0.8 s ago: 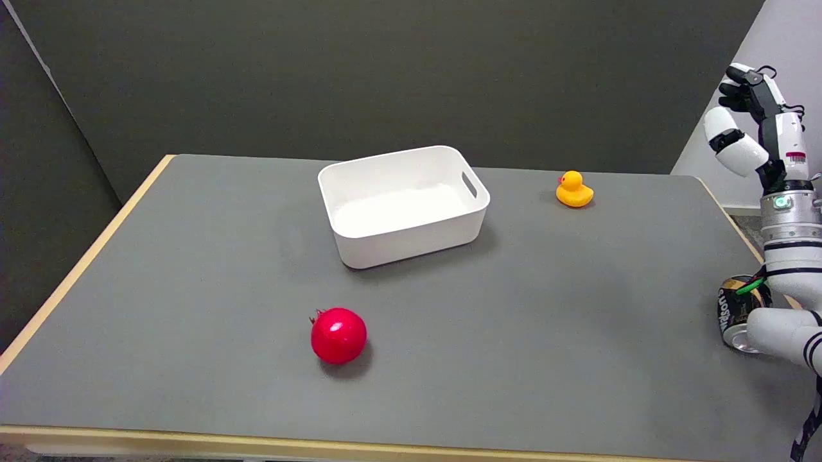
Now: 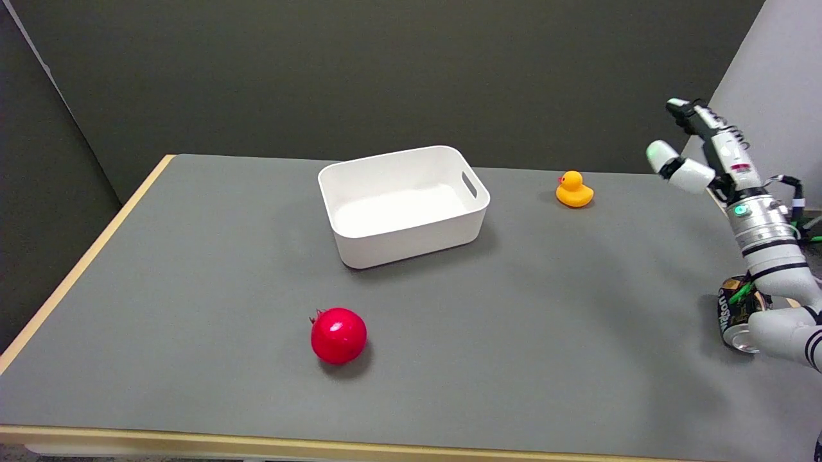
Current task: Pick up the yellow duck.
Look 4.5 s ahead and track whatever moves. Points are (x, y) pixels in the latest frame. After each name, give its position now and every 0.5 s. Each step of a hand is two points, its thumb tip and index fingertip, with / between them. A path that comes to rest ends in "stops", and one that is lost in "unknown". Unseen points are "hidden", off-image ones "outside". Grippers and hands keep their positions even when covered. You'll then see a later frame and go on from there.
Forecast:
yellow rubber duck: (574, 191) (574, 191) (574, 191) (574, 191) (574, 191) (572, 191) (561, 193) (553, 197) (546, 192) (543, 173)
five-fingered robot hand: (652, 146)/(668, 103) (604, 172)/(619, 130) (579, 187)/(592, 153) (568, 190)/(583, 159) (558, 191)/(575, 165) (557, 194)/(570, 166) (559, 201)/(561, 171) (551, 199)/(554, 177) (542, 187)/(549, 170) (539, 171)/(547, 153)

